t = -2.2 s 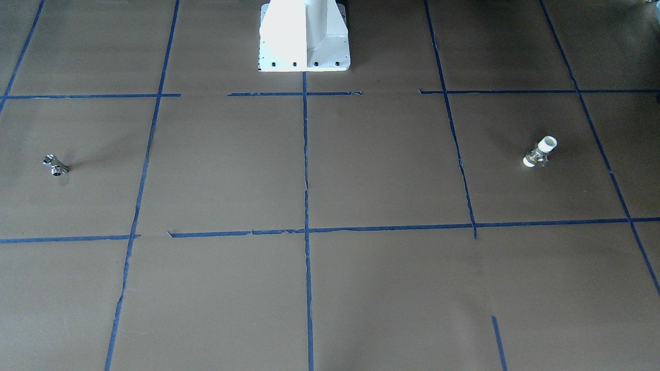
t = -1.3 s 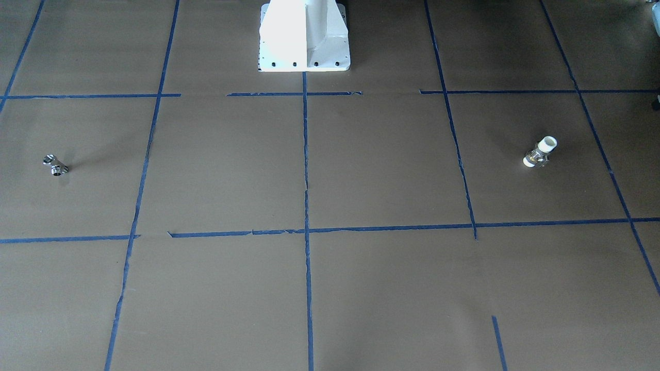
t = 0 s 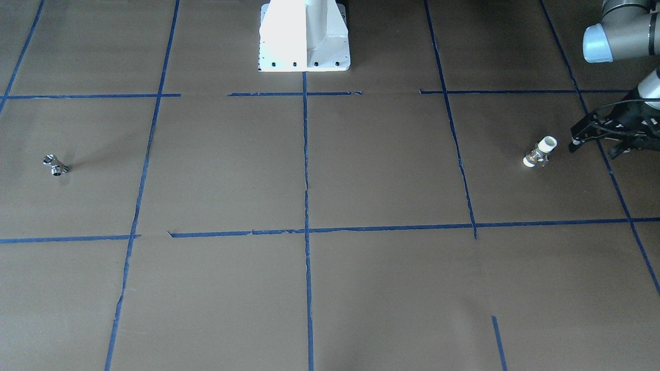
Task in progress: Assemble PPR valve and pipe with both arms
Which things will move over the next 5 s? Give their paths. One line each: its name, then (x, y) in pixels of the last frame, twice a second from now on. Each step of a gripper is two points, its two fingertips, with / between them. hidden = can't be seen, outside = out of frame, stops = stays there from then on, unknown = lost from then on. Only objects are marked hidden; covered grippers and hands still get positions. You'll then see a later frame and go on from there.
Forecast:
white PPR valve: (539, 153) (539, 153) (539, 153) (539, 153) (533, 148) (524, 140) (475, 137) (391, 146) (306, 156) (303, 155) (300, 154)
robot's left gripper: (609, 156)/(571, 150) (572, 158)/(536, 154) (568, 153)/(533, 150) (563, 150)/(530, 147) (551, 151)/(534, 150) (541, 142)/(524, 141) (479, 125)/(460, 125) (380, 125)/(361, 126) (317, 151)/(299, 153) (310, 153)/(293, 155) (311, 154)/(293, 156)

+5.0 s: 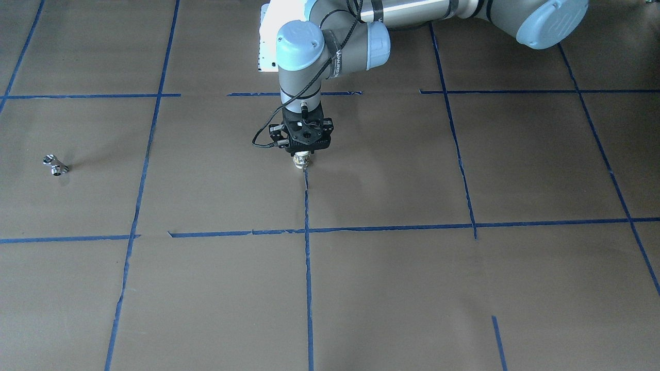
robot's left gripper: (311, 154)/(293, 156) (317, 151)/(286, 155) (333, 147)/(294, 148) (427, 147)/(386, 142) (591, 166)/(546, 155) outside outside outside outside outside outside
robot's right gripper: outside outside outside outside outside outside outside (12, 139)/outside (52, 150)/(11, 159) (64, 152)/(25, 162) (71, 158)/(33, 168)

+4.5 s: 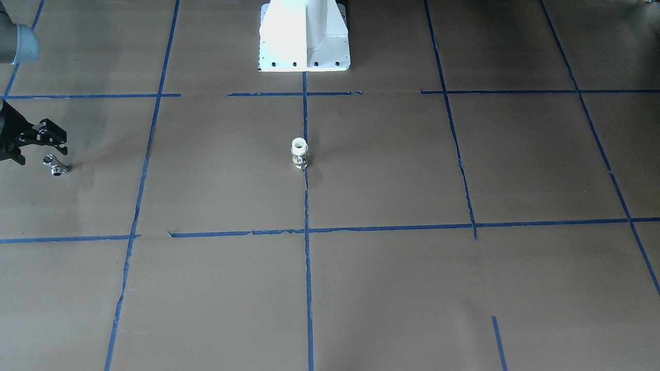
chrome pipe fitting: (56, 165) (56, 165) (56, 165) (73, 163) (98, 161) (124, 159) (211, 138) (255, 130) (277, 128) (299, 126) (297, 134)
robot's right gripper: (64, 152)/(25, 162) (71, 158)/(33, 168) (69, 163)/(43, 170) (61, 164)/(50, 167) (70, 162)/(58, 165) (130, 159)/(117, 160) (219, 141)/(206, 140) (290, 130)/(279, 128) (305, 128)/(295, 124) (303, 133)/(292, 129) (299, 143)/(289, 138)

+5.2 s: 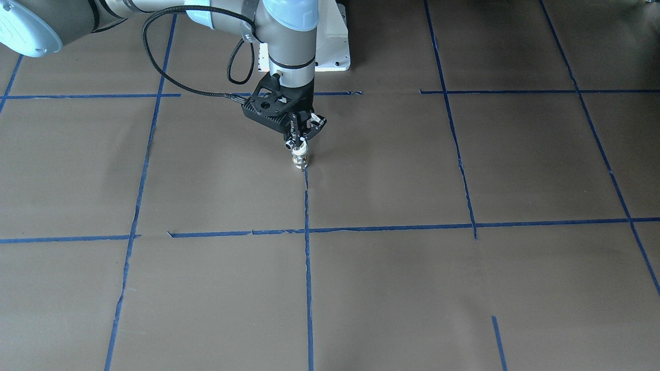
robot's right gripper: (299, 144)/(289, 139) (300, 143)/(289, 138) (300, 141)/(290, 136) (300, 140)/(290, 135) (303, 144)/(293, 139) (307, 146)/(292, 140) (318, 143)/(284, 131) (294, 159)/(253, 148) (183, 199)/(135, 193) (40, 193)/outside outside

